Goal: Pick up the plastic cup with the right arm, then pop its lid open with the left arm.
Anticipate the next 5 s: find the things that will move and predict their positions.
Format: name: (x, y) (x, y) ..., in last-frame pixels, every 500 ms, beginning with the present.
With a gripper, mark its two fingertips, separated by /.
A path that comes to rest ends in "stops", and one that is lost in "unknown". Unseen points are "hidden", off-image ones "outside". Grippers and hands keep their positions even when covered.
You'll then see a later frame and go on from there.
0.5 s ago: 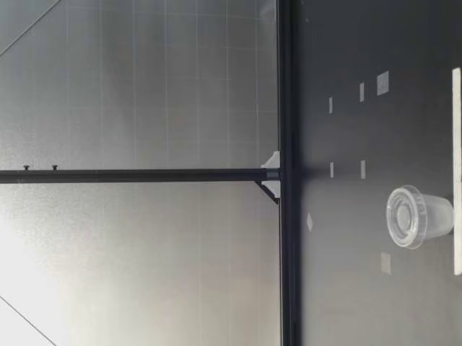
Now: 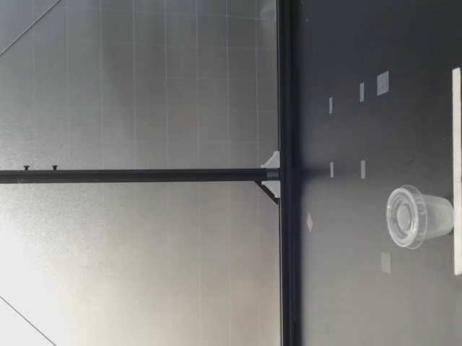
translucent plastic cup: (423, 217) (423, 217) (423, 217) (423, 217) (423, 216) (421, 213) (421, 212) (424, 213) (423, 214) (398, 210) (328, 187)
clear plastic lid: (406, 217) (406, 217) (406, 217) (406, 217) (406, 217) (405, 215) (409, 218) (416, 225) (419, 232) (395, 231) (321, 205)
robot's left gripper: outside (223, 273)/(223, 273) (305, 261)/(305, 261) (346, 270)/(346, 270) (367, 268)/(367, 268) (379, 255)/(379, 255) (386, 251)/(386, 251) (398, 254)/(398, 254) (398, 254)/(398, 254) (391, 254)/(391, 254) (195, 292)/(195, 292)
robot's right gripper: outside outside (251, 96)/(248, 101) (331, 156)/(314, 150) (395, 188)/(364, 173) (405, 201)/(372, 184) (410, 209)/(375, 191) (411, 216)/(375, 199) (414, 213)/(389, 203) (393, 211)/(374, 204) (322, 184)/(311, 181)

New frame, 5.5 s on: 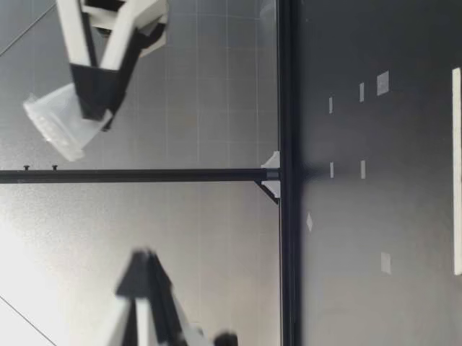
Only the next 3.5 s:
translucent plastic cup: (70, 118) (92, 130) (100, 137) (146, 154) (131, 124) (142, 105) (151, 114) (157, 115)
clear plastic lid: (52, 130) (74, 142) (84, 149) (126, 163) hidden hidden hidden hidden
robot's left gripper: (134, 276)/(134, 276) (137, 218)/(124, 222) (165, 210)/(75, 234) (132, 200)/(26, 231) (85, 257)/outside (148, 252)/(133, 286) (154, 252)/(140, 284) (155, 251)/(141, 284)
robot's right gripper: (70, 113)/(78, 120) (92, 124)/(97, 130) (101, 131)/(106, 137) (171, 154)/(170, 158) (203, 97)/(203, 104) (146, 109)/(156, 117) (154, 118)/(163, 126) (161, 118)/(169, 125)

